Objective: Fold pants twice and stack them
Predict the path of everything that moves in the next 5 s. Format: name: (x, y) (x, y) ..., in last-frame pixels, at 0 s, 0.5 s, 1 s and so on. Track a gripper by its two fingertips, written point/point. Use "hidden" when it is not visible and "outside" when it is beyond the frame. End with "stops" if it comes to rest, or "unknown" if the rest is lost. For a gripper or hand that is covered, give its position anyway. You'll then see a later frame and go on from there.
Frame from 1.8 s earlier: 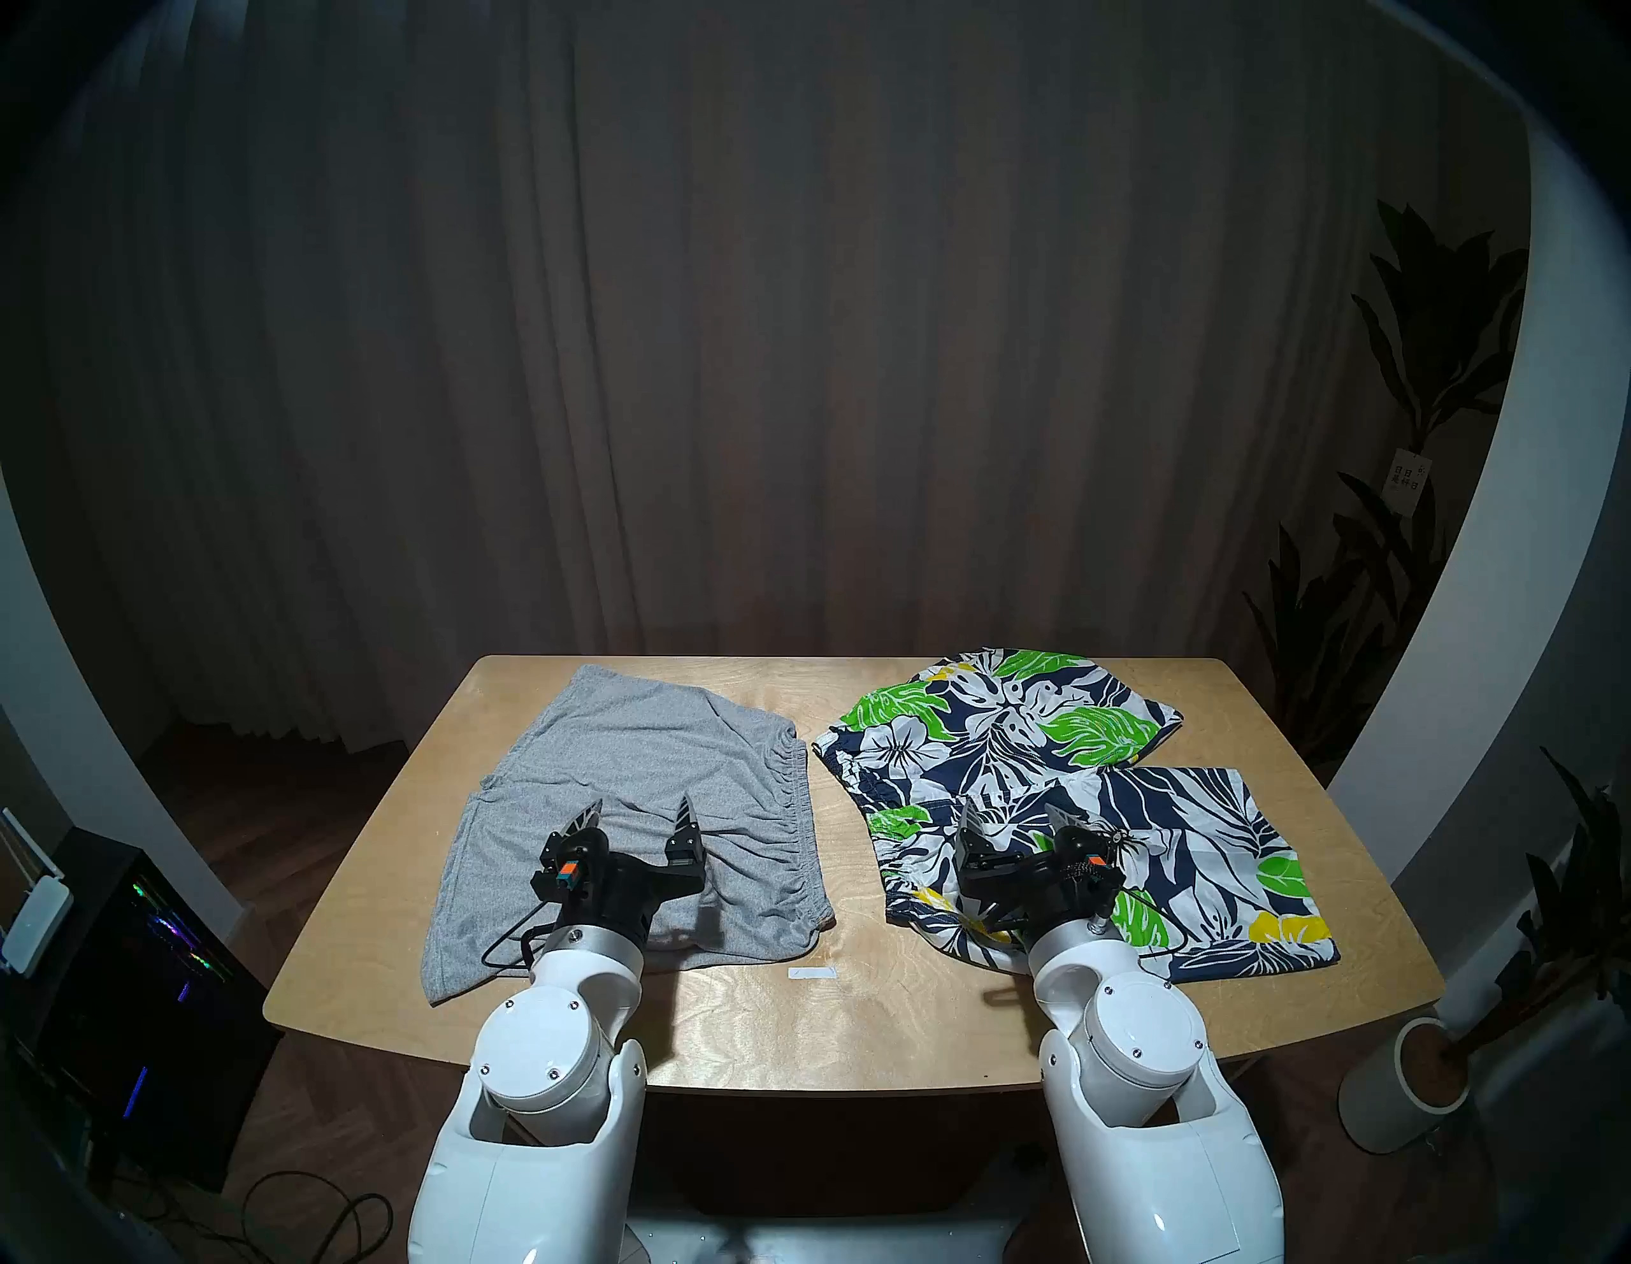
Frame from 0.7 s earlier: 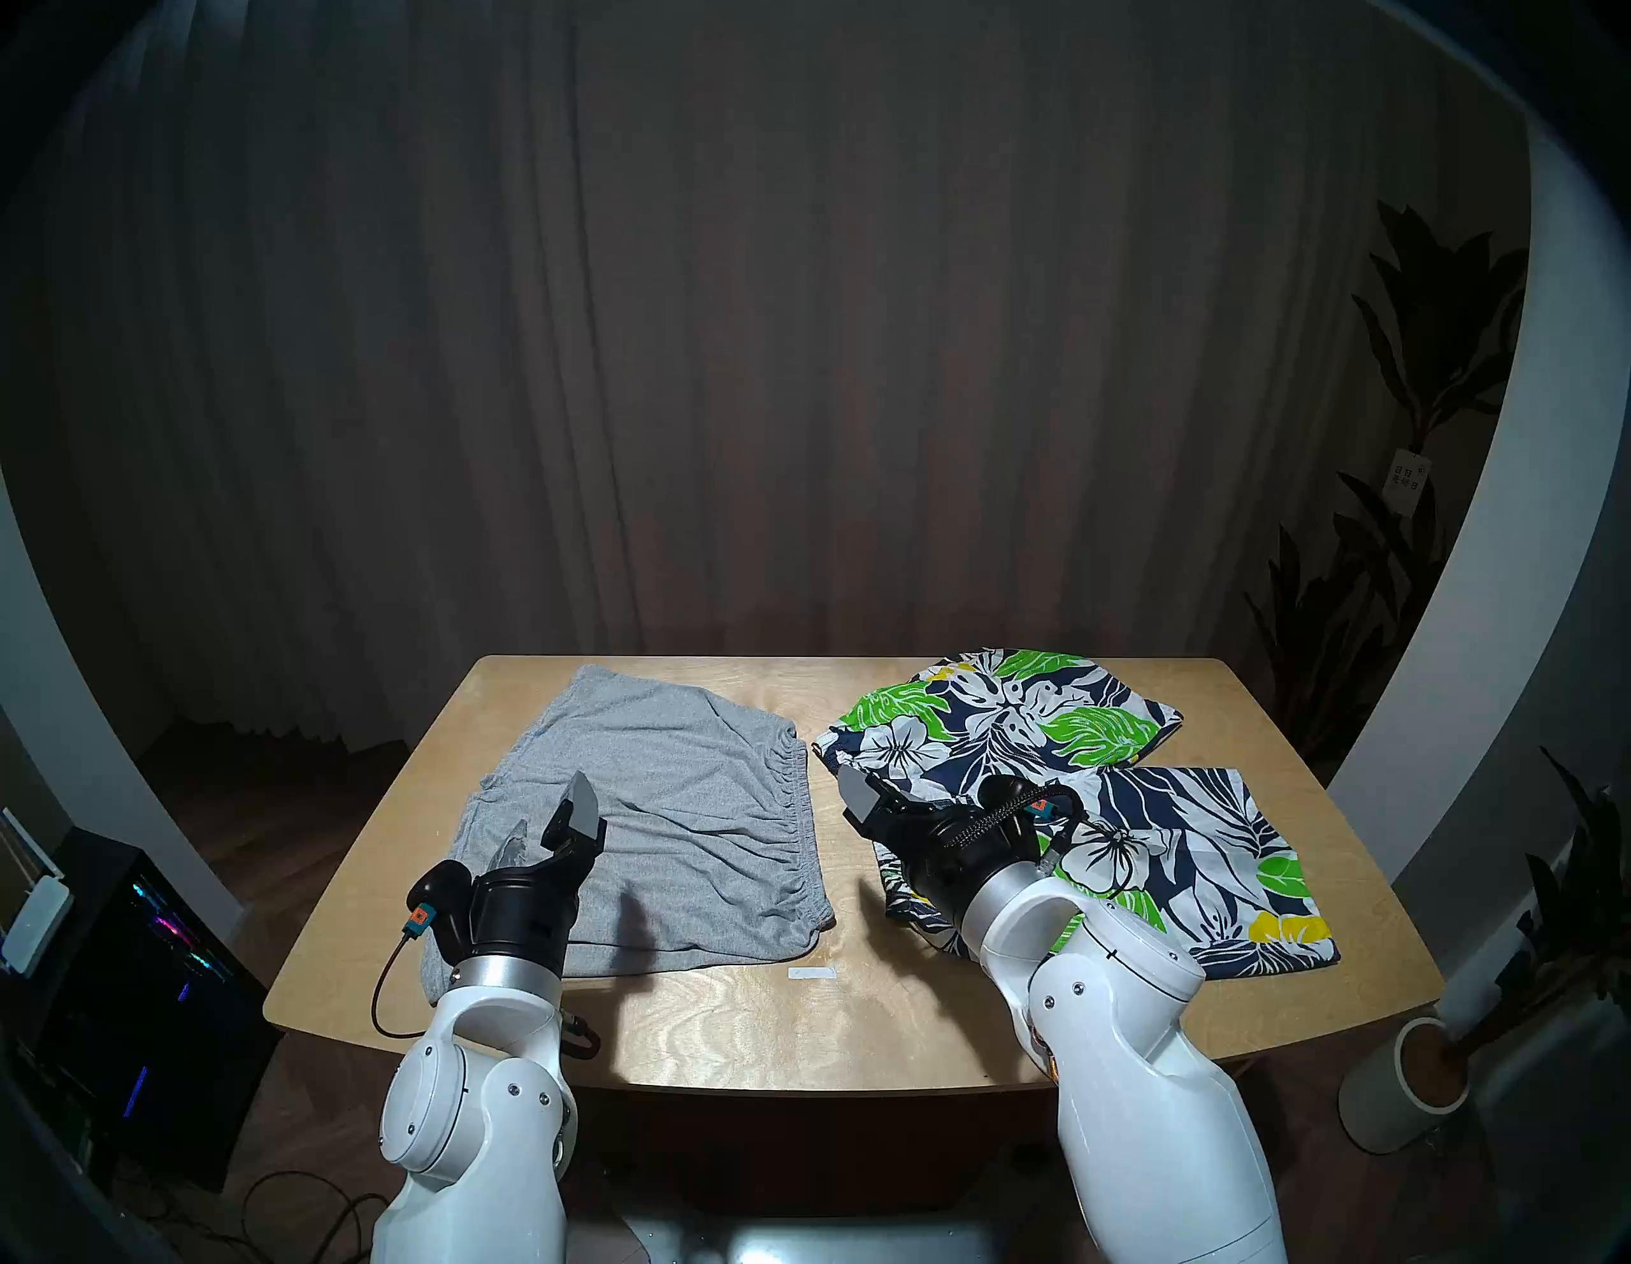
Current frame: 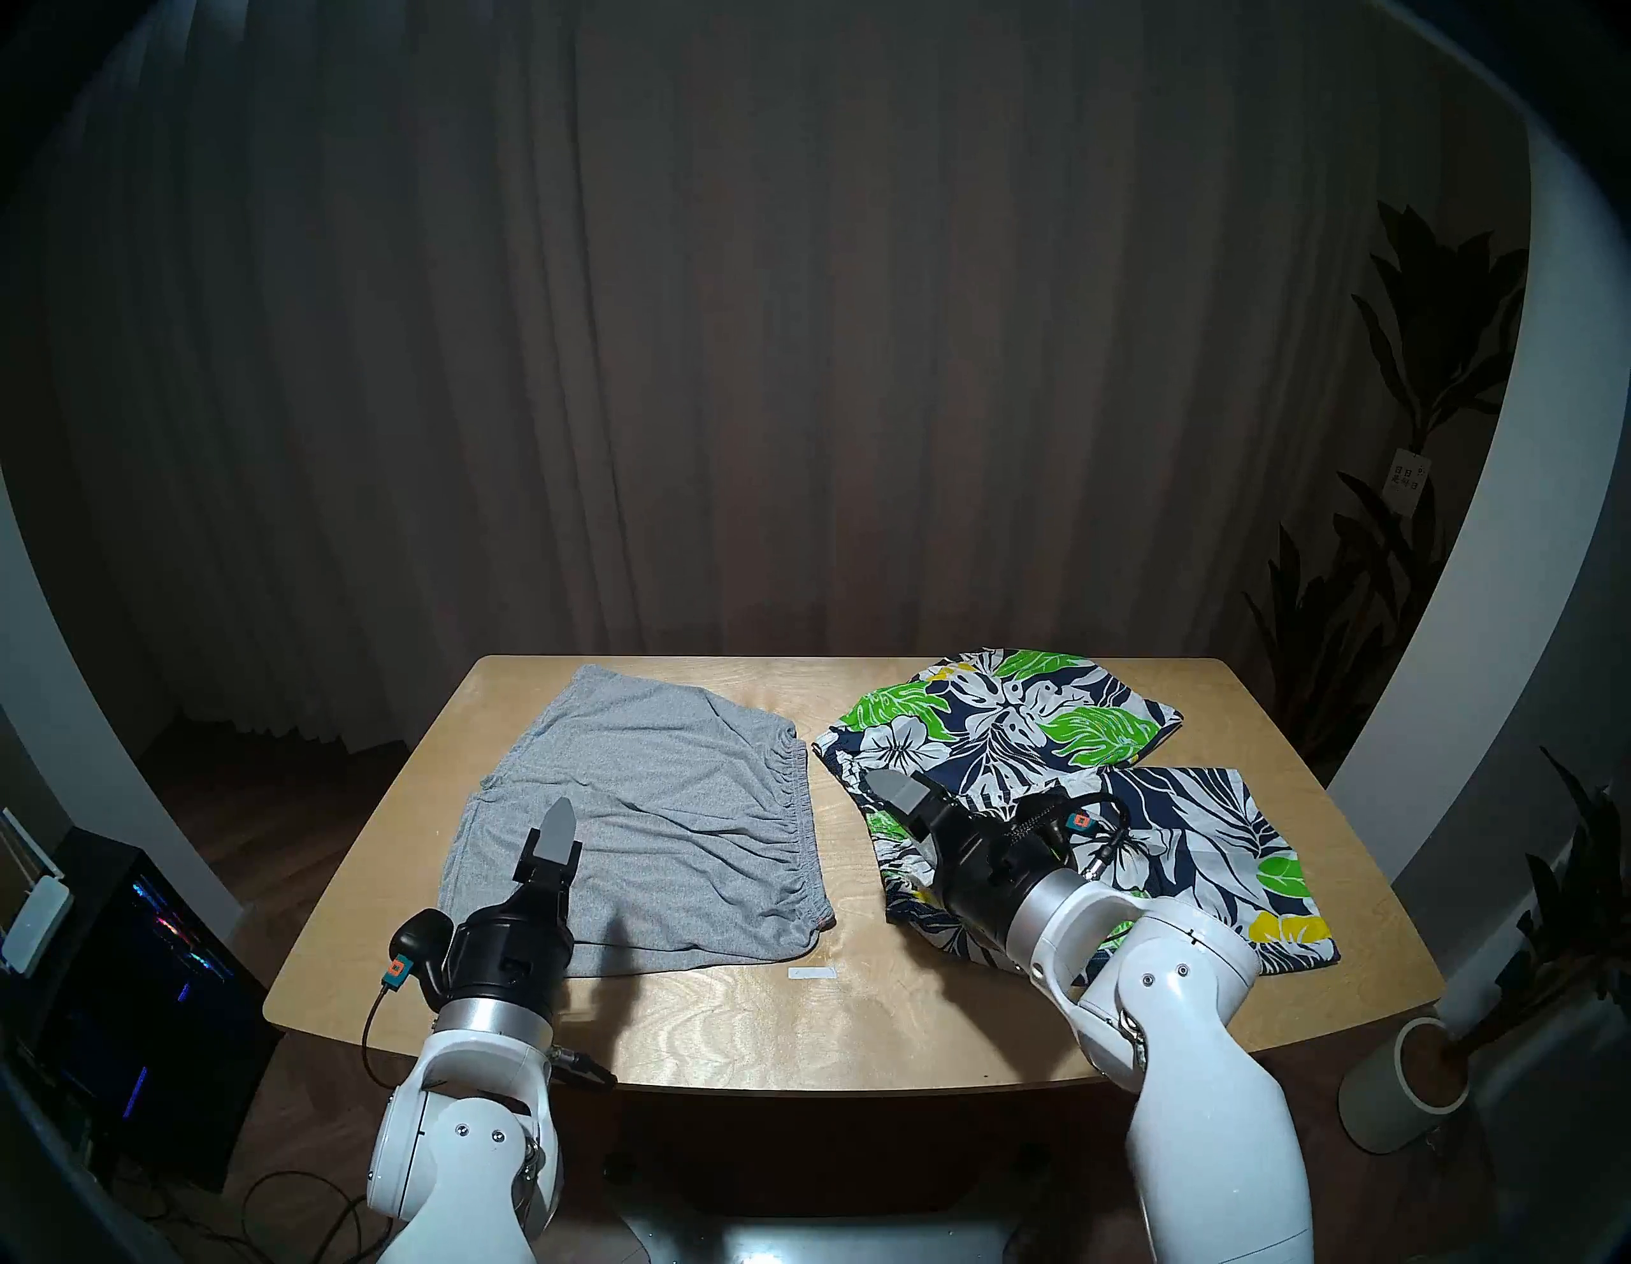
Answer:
robot's left gripper: (541, 858)/(566, 804) (554, 876)/(570, 820) (615, 857)/(630, 804) (721, 829)/(741, 778) (842, 855)/(869, 806) (890, 880)/(926, 830) (898, 873)/(933, 816) (763, 819)/(772, 752) (661, 860)/(663, 791) (577, 927)/(580, 857) (543, 955)/(550, 886)
robot's right gripper: (901, 826)/(867, 778) (884, 878)/(868, 814) (971, 853)/(979, 779) (1089, 851)/(1112, 771) (1172, 869)/(1203, 785) (1197, 907)/(1230, 823) (1182, 918)/(1213, 829) (1045, 927)/(1066, 826) (933, 932)/(937, 830) (871, 955)/(859, 866) (846, 935)/(828, 855)

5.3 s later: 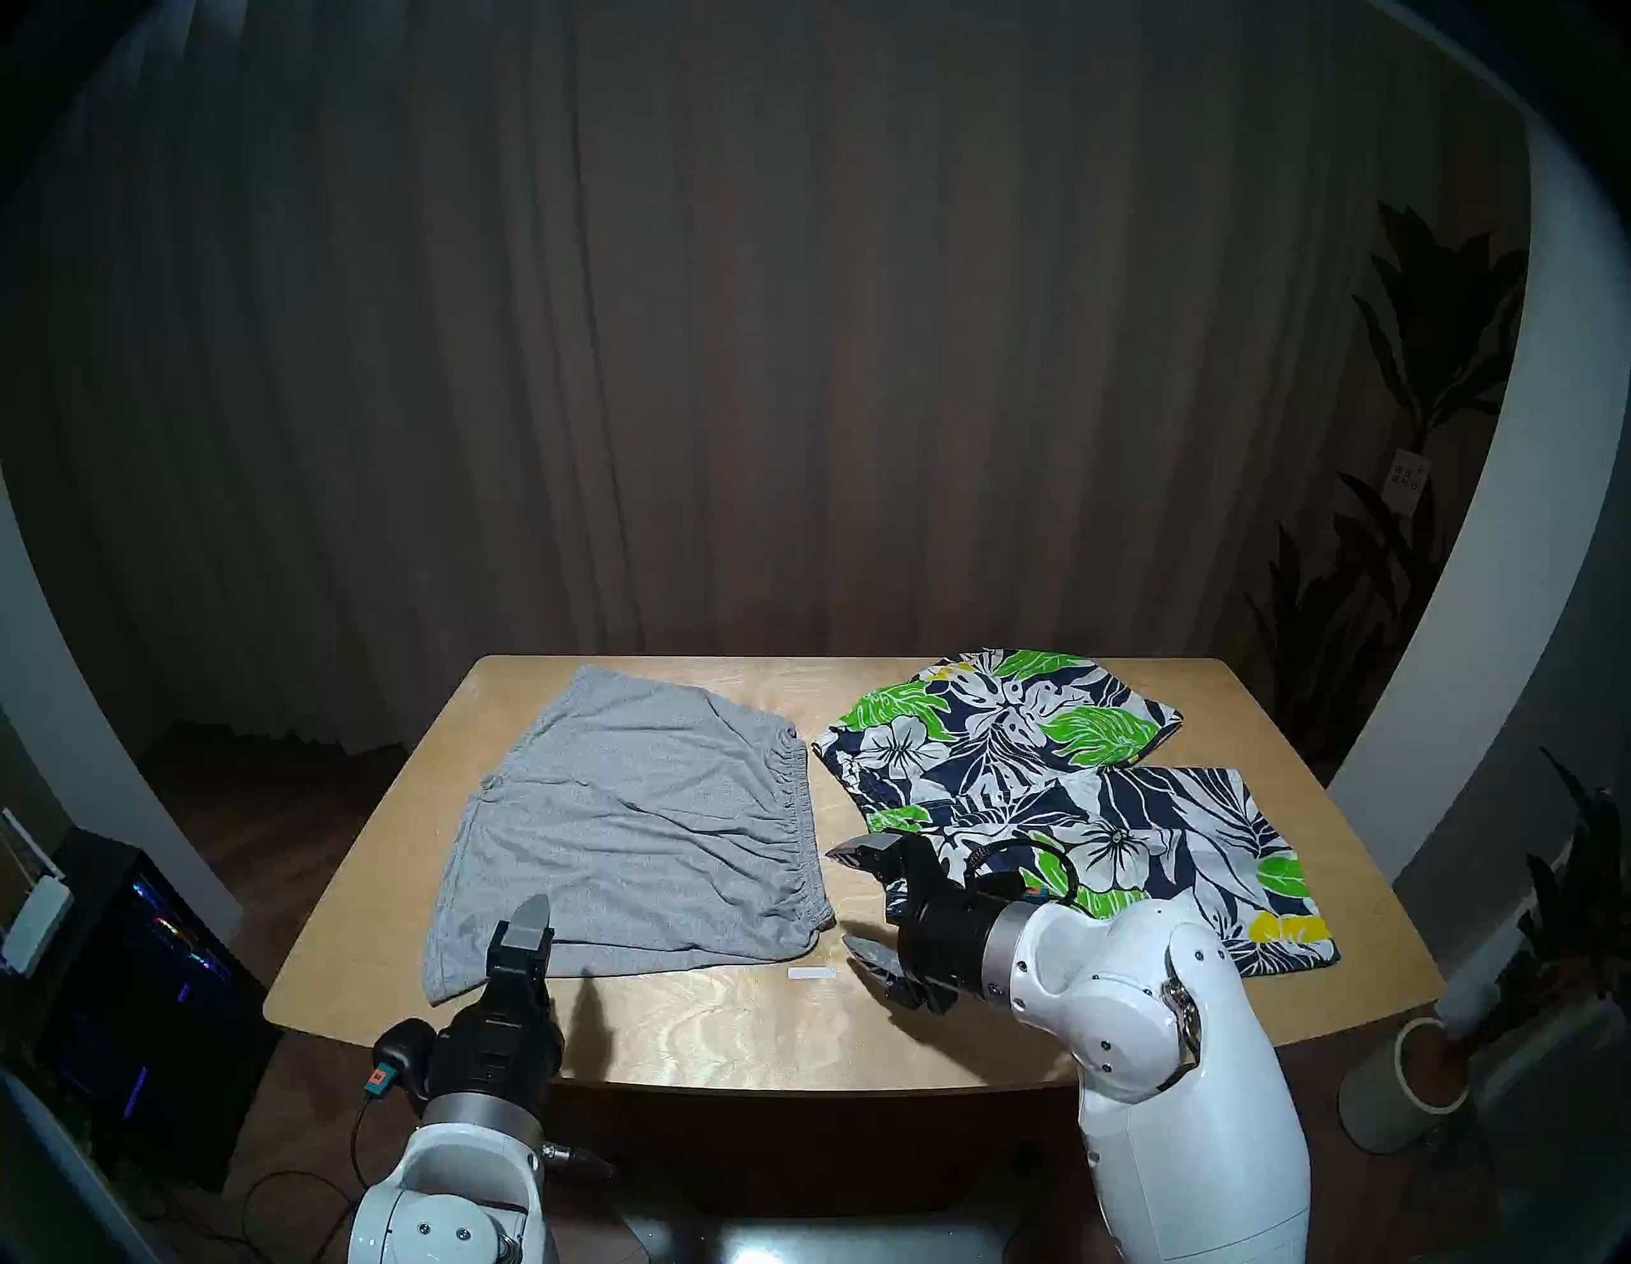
gray shorts: (637, 836) (637, 836) (637, 836) (637, 836) (637, 836) (637, 836) (637, 836) (637, 836) (638, 832) (641, 810) (644, 789)
robot's left gripper: (537, 969)/(546, 901) (536, 980)/(548, 912) (519, 995)/(533, 926) (512, 988)/(525, 917) (470, 984)/(485, 912) (468, 964)/(484, 896) (468, 966)/(483, 904) (477, 956)/(482, 939) (481, 940)/(482, 938) (476, 906)/(476, 904) (480, 865)/(481, 862)
robot's right gripper: (842, 936)/(827, 857) (849, 946)/(839, 866) (848, 945)/(829, 871) (837, 959)/(817, 887) (811, 951)/(792, 879) (791, 941)/(774, 871) (781, 944)/(765, 881) (773, 924)/(767, 895) (781, 912)/(781, 909) (796, 887)/(796, 885) (804, 837)/(804, 834)

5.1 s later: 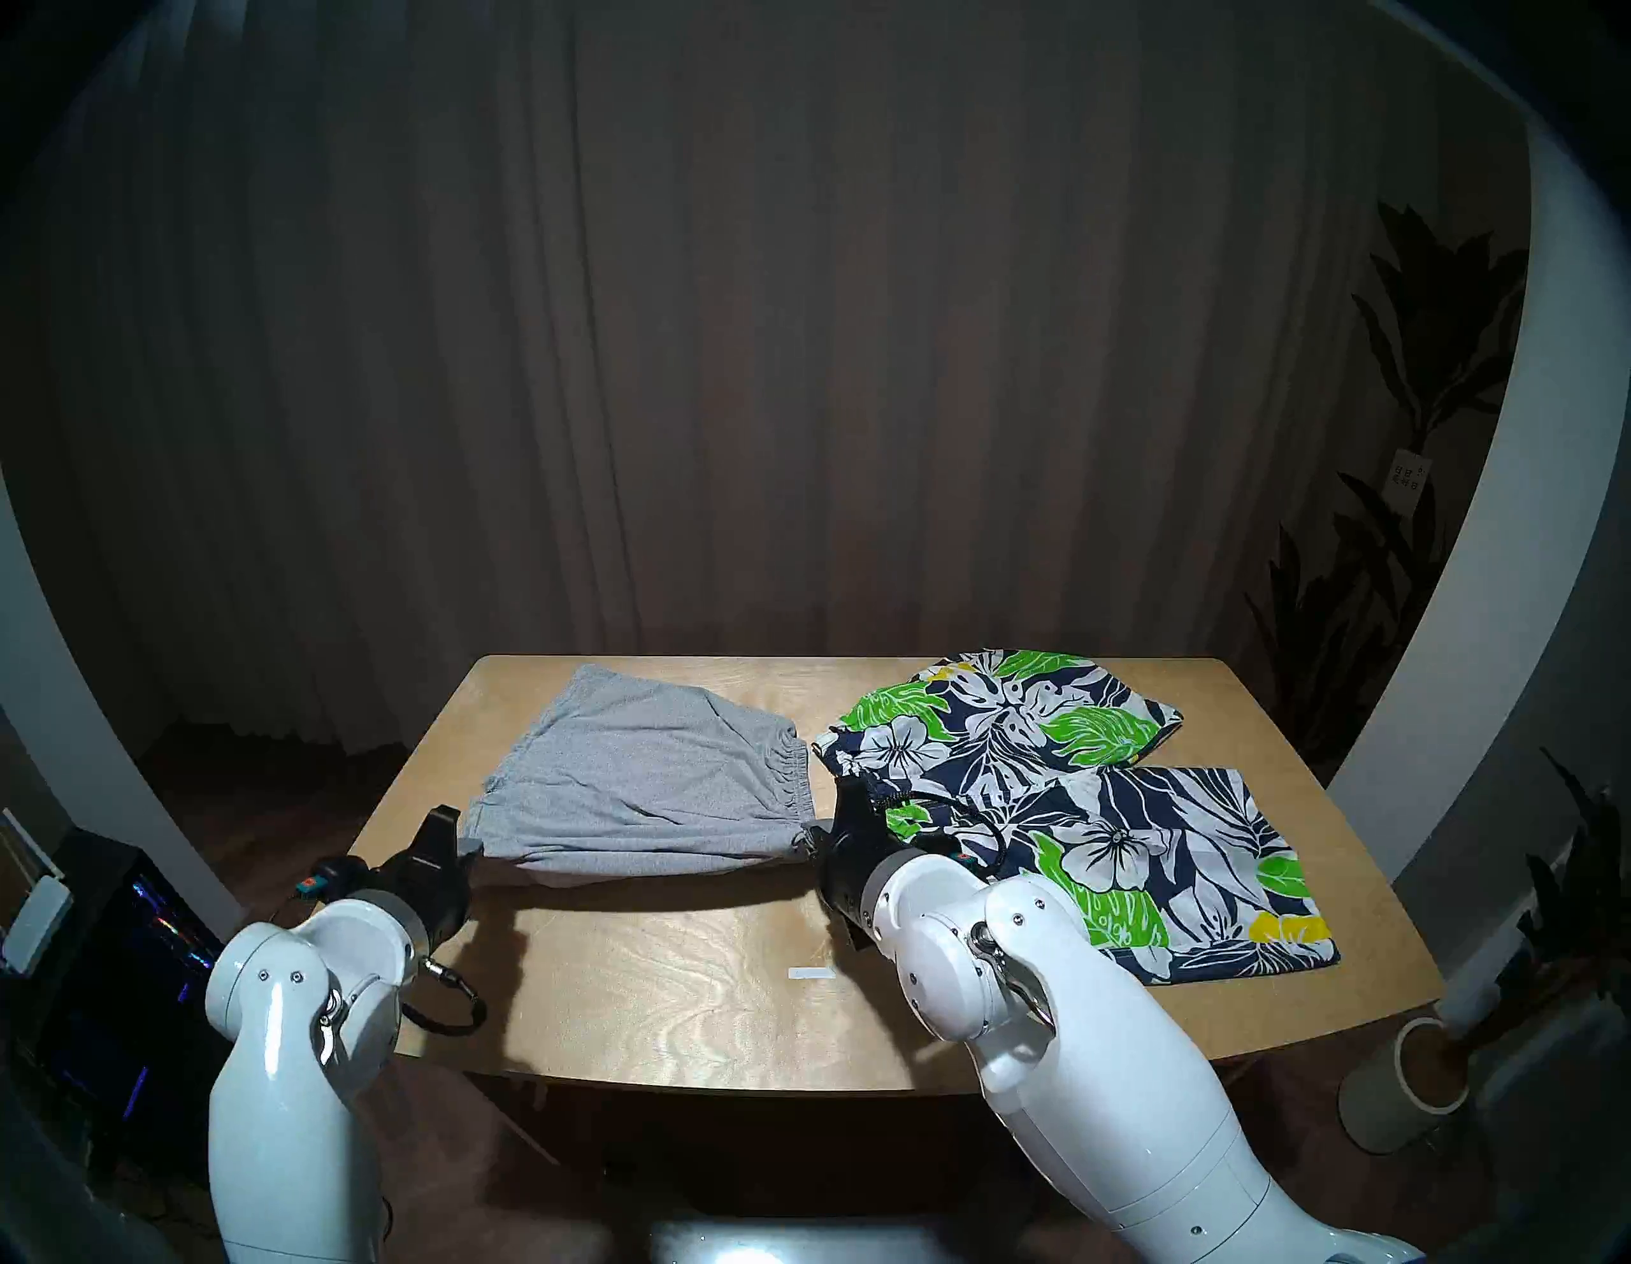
gray shorts: (645, 785) (646, 780) (647, 775) (638, 763) (637, 756) (638, 749) (643, 739) stops
robot's left gripper: (478, 846)/(479, 843) (500, 797)/(501, 795) (506, 767)/(507, 765) (479, 725)/(480, 724) (497, 702)/(498, 700) (500, 678)/(501, 676) (514, 659)/(516, 657) (531, 650)/(532, 648) (551, 655)/(552, 654) (563, 661)/(564, 660) (567, 666)/(568, 665)
robot's right gripper: (801, 829)/(801, 827) (797, 807)/(797, 805) (789, 775)/(789, 772) (783, 749)/(782, 747) (779, 713)/(779, 711) (778, 698)/(778, 696) (787, 685)/(787, 683) (796, 687)/(796, 685) (807, 695)/(807, 693) (809, 708)/(810, 706) (807, 712)/(807, 710)

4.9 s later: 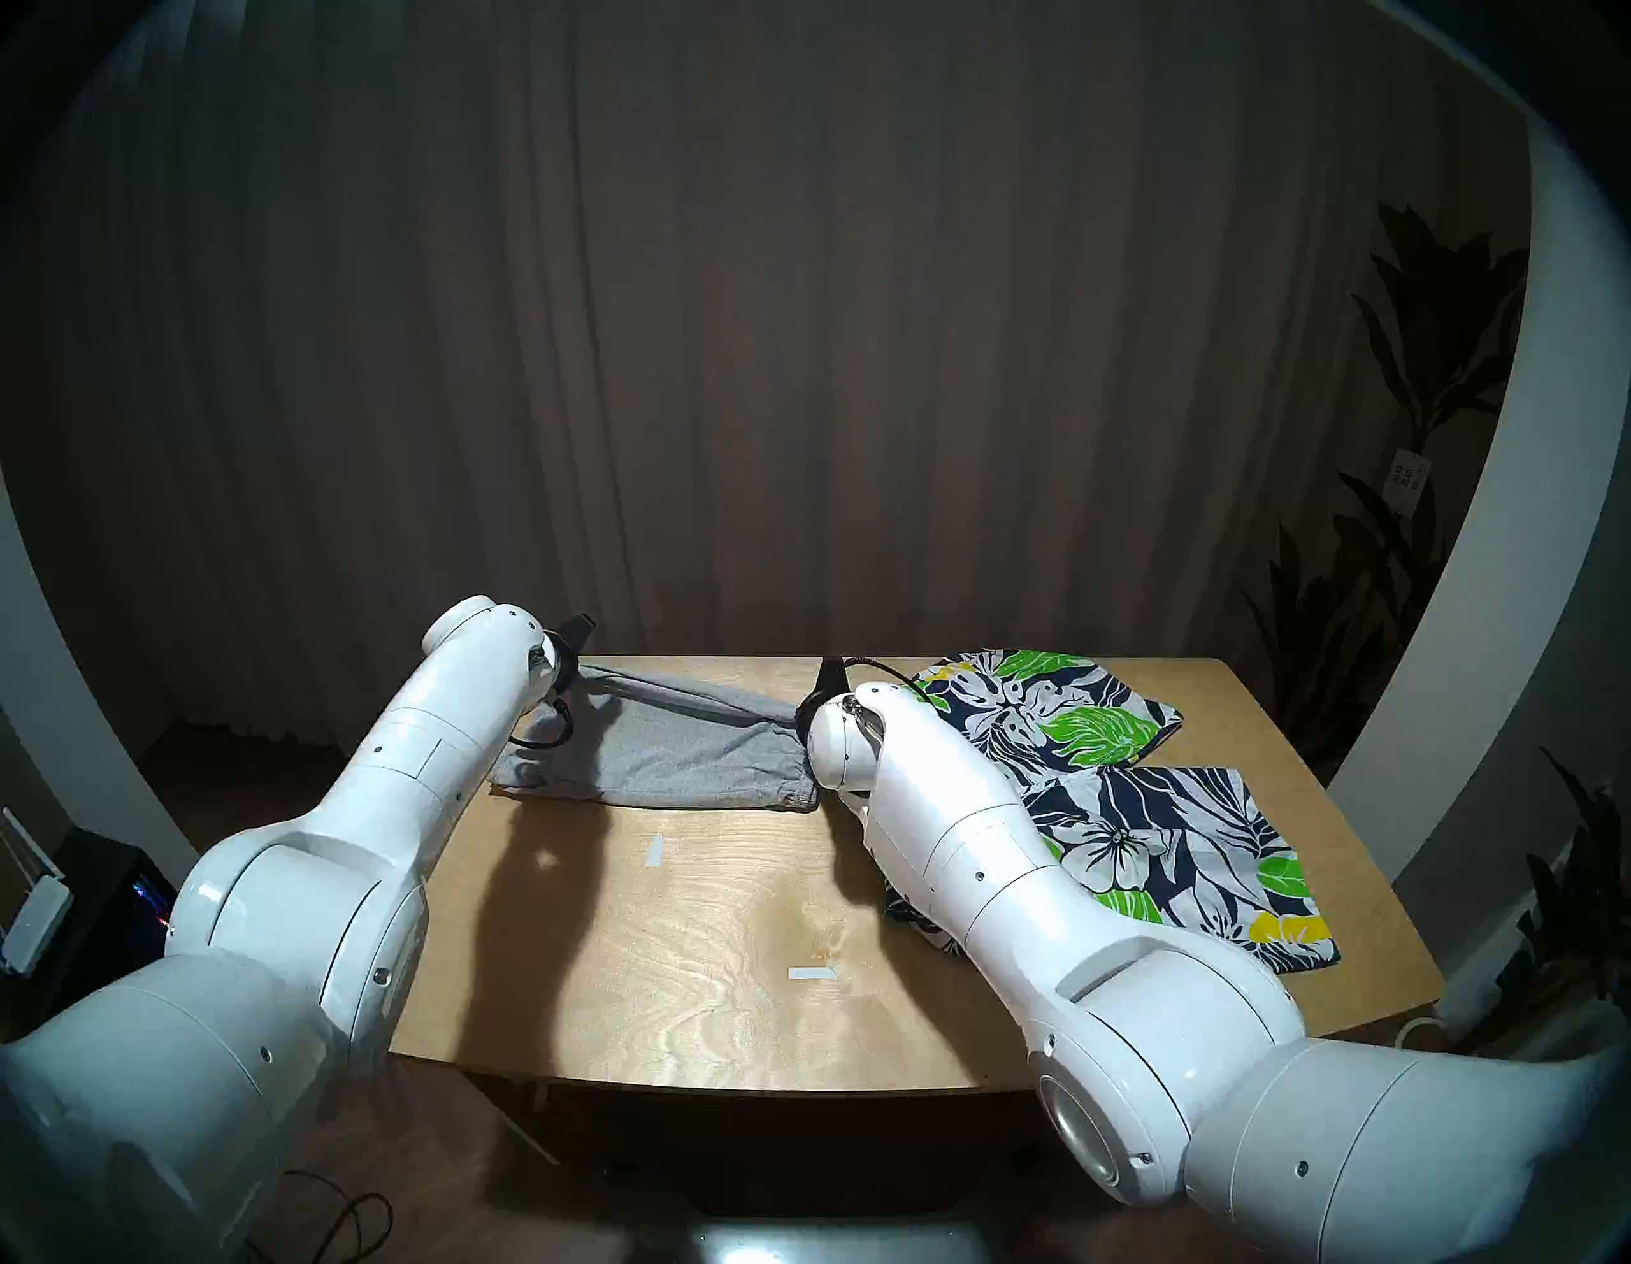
robot's left gripper: (566, 664)/(568, 663) (565, 666)/(574, 659) (566, 657)/(582, 643) (548, 664)/(592, 626) (527, 658)/(564, 614) (493, 659)/(520, 610) (496, 679)/(517, 632) (488, 681)/(504, 634) (532, 720)/(542, 675) (547, 687)/(551, 643) (564, 699)/(568, 656)
robot's right gripper: (809, 713)/(809, 711) (804, 708)/(804, 706) (808, 700)/(808, 698) (818, 714)/(825, 653) (824, 692)/(833, 631) (804, 603)/(815, 540) (800, 659)/(807, 597) (802, 657)/(815, 595) (820, 629)/(836, 567) (836, 643)/(852, 582) (850, 663)/(866, 602)

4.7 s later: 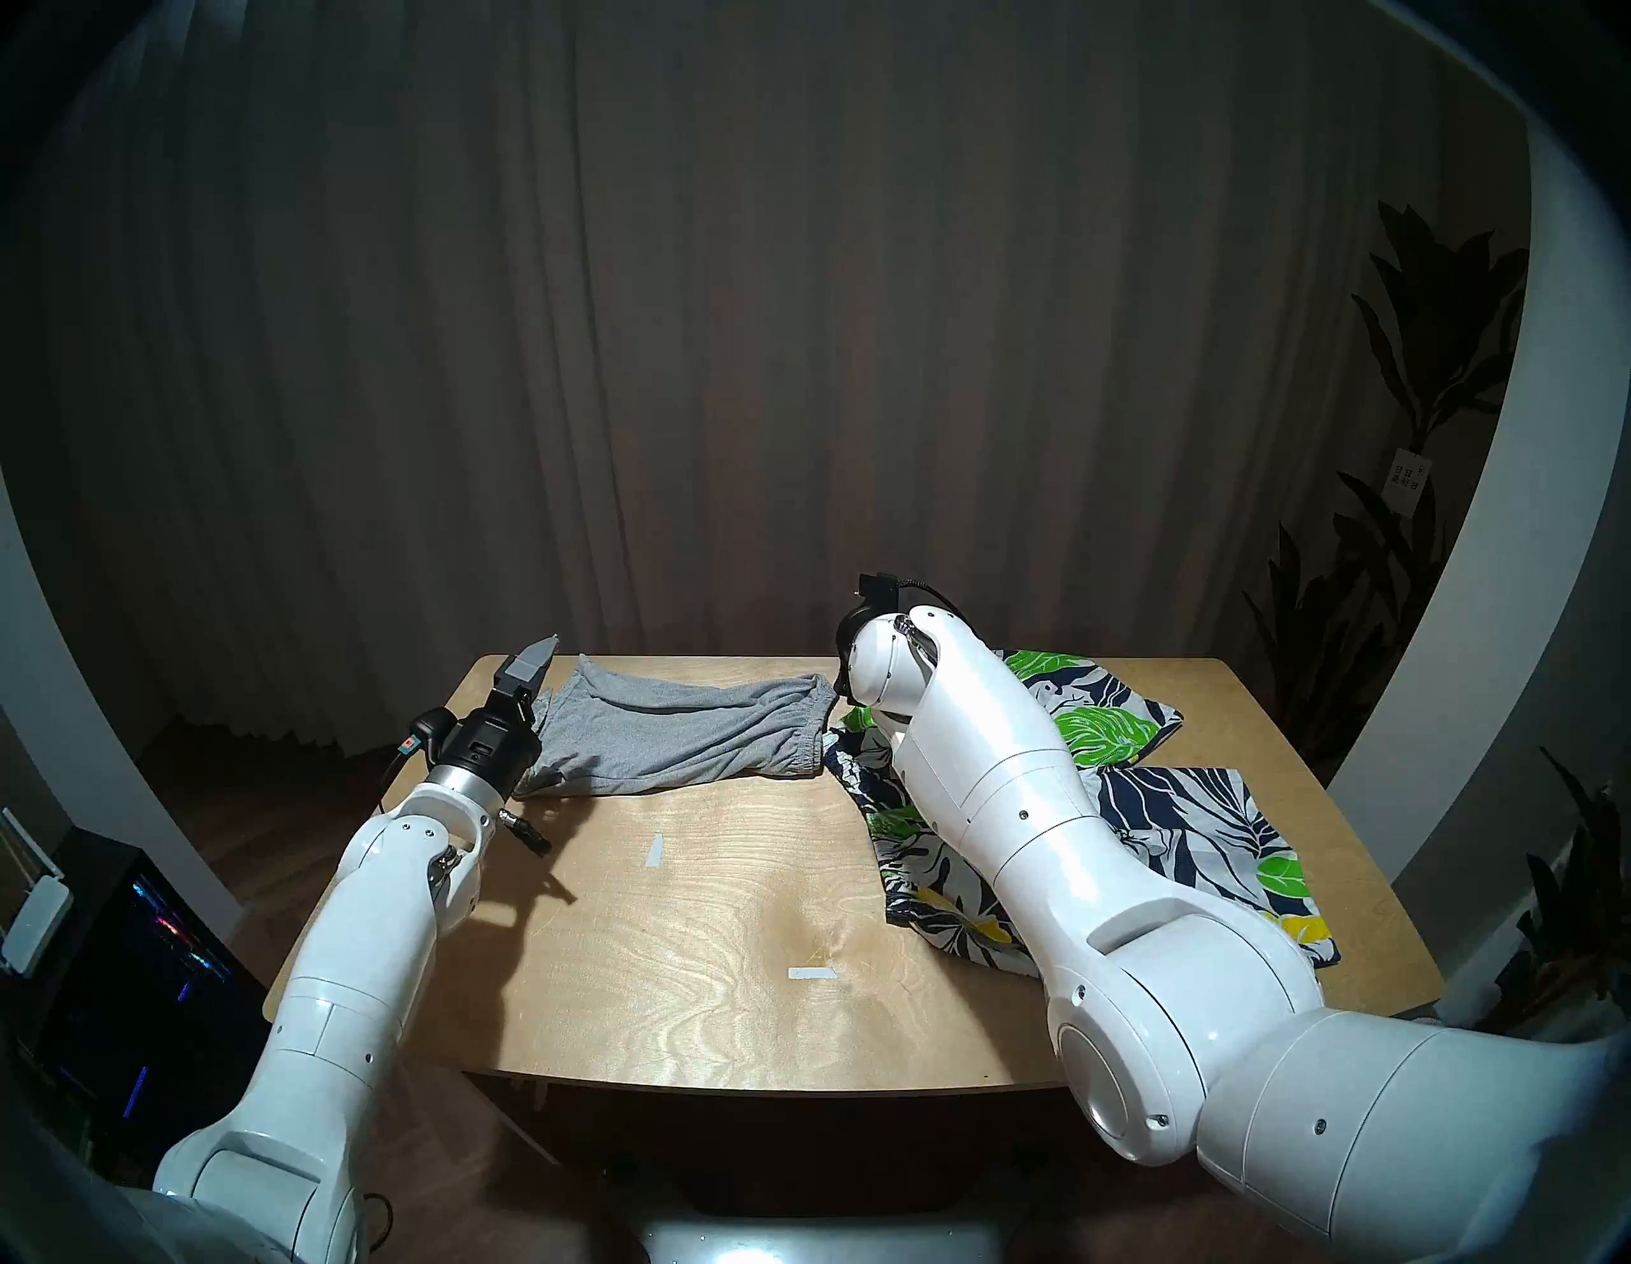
robot's left gripper: (553, 687)/(556, 643) (570, 708)/(574, 665) (576, 733)/(583, 690) (547, 739)/(559, 694) (516, 758)/(535, 710) (494, 791)/(520, 737) (480, 817)/(512, 759) (478, 820)/(505, 757) (489, 825)/(513, 767) (496, 818)/(520, 764) (515, 799)/(542, 748)
robot's right gripper: (842, 656)/(858, 595) (851, 660)/(867, 599) (839, 653)/(853, 590) (828, 652)/(839, 588) (821, 650)/(831, 583) (812, 645)/(821, 575) (816, 666)/(822, 593) (825, 705)/(827, 629) (809, 708)/(812, 635) stops

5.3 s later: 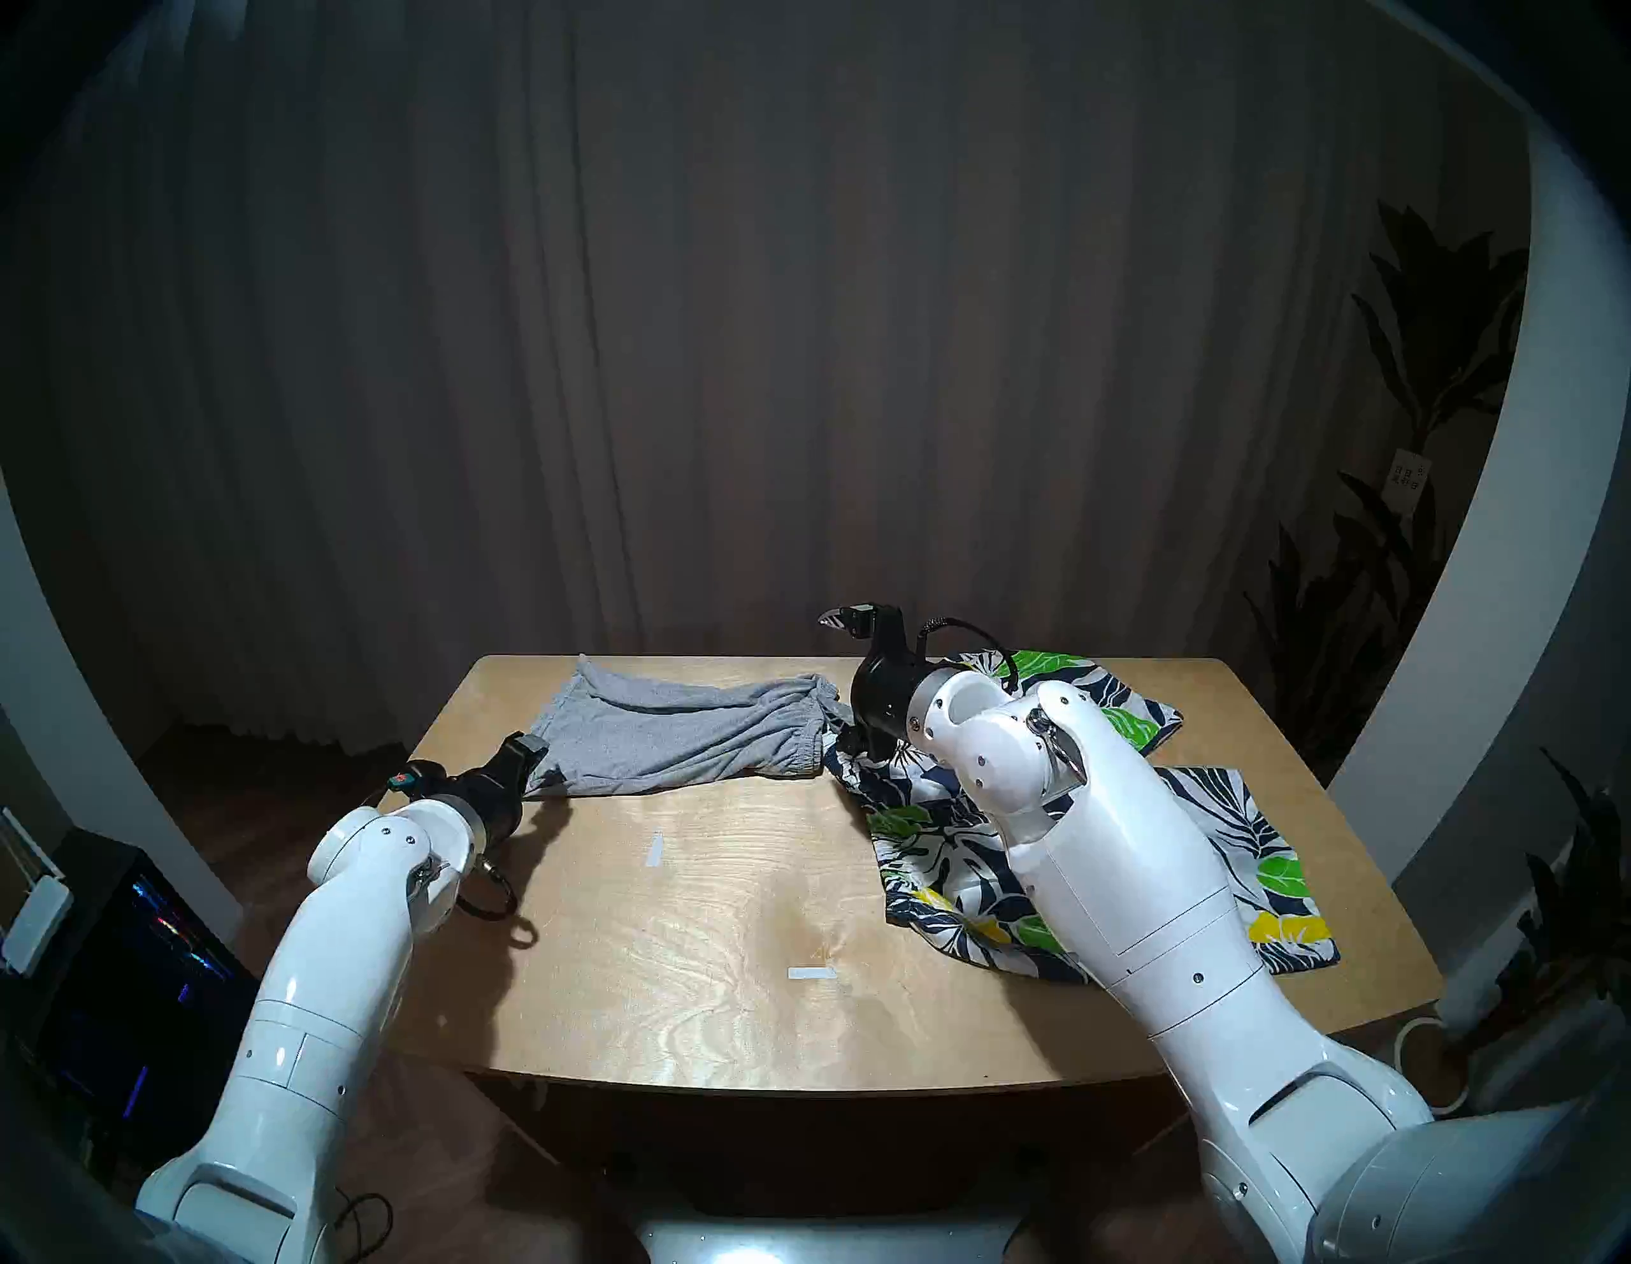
gray shorts: (670, 729) (670, 729) (670, 729) (672, 729) (678, 728) (686, 727) (699, 726) (718, 726) (740, 726) (763, 724) (772, 724)
robot's left gripper: (518, 797)/(547, 747) (525, 781)/(556, 732) (538, 768)/(569, 721) (554, 769)/(569, 748) (560, 757)/(561, 755) (559, 728)/(560, 727) (594, 698)/(595, 697) (629, 668)/(630, 667) (697, 679)/(699, 678) (765, 673)/(767, 673) (828, 688)/(830, 688)
robot's right gripper: (816, 692)/(819, 619) (820, 683)/(823, 611) (824, 678)/(829, 606) (828, 673)/(834, 602) (832, 671)/(839, 600) (838, 678)/(845, 607) (852, 679)/(862, 609) (865, 679)/(878, 608) (894, 687)/(913, 618) (925, 696)/(949, 628) (939, 697)/(966, 630)

